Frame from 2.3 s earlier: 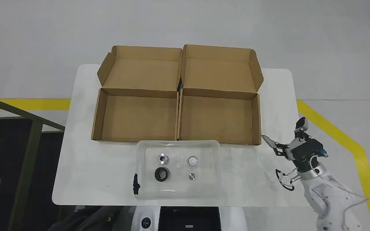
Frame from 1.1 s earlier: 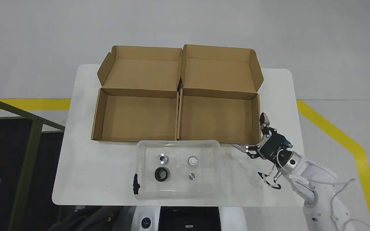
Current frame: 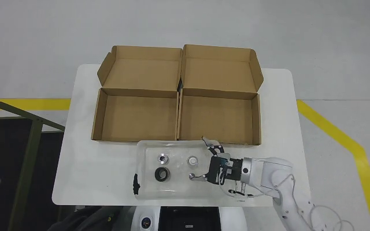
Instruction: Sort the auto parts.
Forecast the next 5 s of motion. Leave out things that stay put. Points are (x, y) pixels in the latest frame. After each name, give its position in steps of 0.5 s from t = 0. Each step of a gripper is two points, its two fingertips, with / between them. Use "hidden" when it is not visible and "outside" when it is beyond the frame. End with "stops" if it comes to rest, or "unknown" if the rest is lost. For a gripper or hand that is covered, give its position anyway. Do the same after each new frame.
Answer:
white plastic bottle: (193, 161) (193, 161) (192, 162) (190, 162) (188, 163) (184, 162) (198, 141) (208, 123) (210, 110) (202, 104) (196, 107)
robot's right gripper: (192, 181)/(200, 139) (189, 188)/(194, 146) (189, 183)/(194, 146) (188, 168)/(189, 155) (183, 169)/(184, 158) (180, 168)/(182, 155) (195, 149)/(198, 135) (213, 125)/(217, 113) (206, 113)/(211, 102) (197, 106)/(202, 97) (192, 109)/(196, 100)

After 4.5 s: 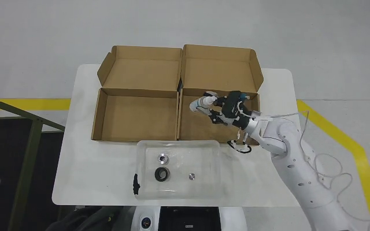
white plastic bottle: (202, 104) (196, 107) (192, 106) (193, 107) stops
small silver-topped part: (192, 176) (192, 176) (192, 176) (192, 176) (192, 176) (192, 176) (192, 176) hidden hidden hidden (184, 172)
robot's right gripper: (197, 106)/(202, 97) (192, 109)/(196, 100) (188, 116)/(199, 95) (188, 124)/(202, 89) (190, 150)/(196, 108) (192, 172)/(194, 129) (193, 185)/(190, 144) (194, 189)/(190, 150) (195, 189)/(189, 154) (191, 179)/(189, 171) (182, 174)/(181, 169)

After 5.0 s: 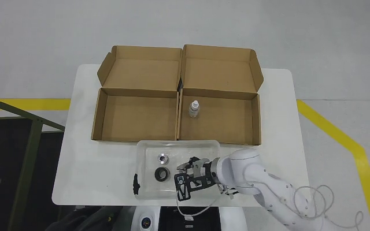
small silver-topped part: (184, 172) (180, 159) (185, 144) (189, 129) (194, 116) (201, 109) (205, 112) (208, 114) hidden hidden hidden
robot's right gripper: (182, 174)/(181, 169) (177, 161)/(177, 155) (180, 148)/(181, 142) (185, 132)/(187, 125) (190, 119)/(192, 113) (199, 109)/(201, 104) (201, 117)/(203, 112) (205, 115)/(207, 111) (205, 115)/(206, 111) (201, 119)/(205, 108) (203, 121)/(208, 105)

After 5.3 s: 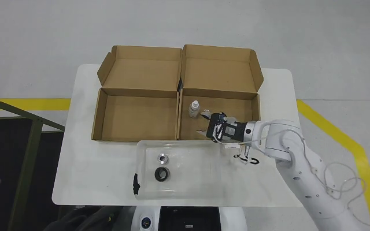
hollow metal cylinder: (163, 158) (163, 158) (163, 158) (163, 158) hidden hidden hidden hidden hidden (167, 147) (169, 140)
robot's right gripper: (197, 132)/(202, 115) (178, 163)/(180, 145) (173, 167)/(173, 150) (168, 165)/(169, 149) (164, 165)/(165, 149) (161, 166)/(161, 150) (158, 166)/(158, 156) (159, 163)/(159, 152) (160, 156)/(162, 143) (162, 153)/(164, 140) (162, 153)/(164, 140)

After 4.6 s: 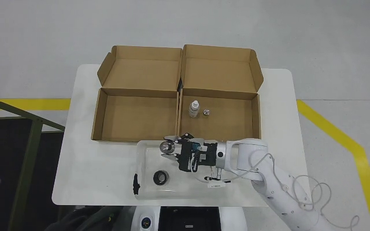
hollow metal cylinder: (167, 147) (169, 138) (171, 129) (175, 119) (177, 106) (166, 106) hidden hidden hidden hidden (165, 108)
robot's right gripper: (162, 153)/(164, 140) (162, 153)/(164, 140) (161, 143)/(164, 130) (171, 122)/(176, 111) (172, 110)/(177, 99) (159, 109)/(164, 98) (154, 110)/(158, 101) (157, 110)/(160, 101) (159, 112)/(163, 101) (147, 115)/(151, 98) (140, 146)/(141, 126)

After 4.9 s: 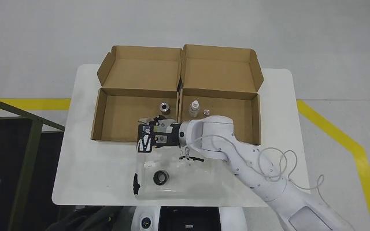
black ring: (161, 178) (161, 178) (161, 178) (160, 177) (159, 176) (157, 174) (154, 165) (154, 154) (154, 139) (153, 126) (156, 120)
robot's right gripper: (141, 139)/(143, 120) (144, 169)/(143, 149) (157, 186)/(155, 165) (162, 190)/(159, 167) (160, 187)/(156, 164) (156, 182)/(153, 165) (153, 175)/(151, 157) (152, 165)/(151, 145) (151, 149)/(151, 129) (150, 136)/(152, 117) (153, 129)/(155, 112)

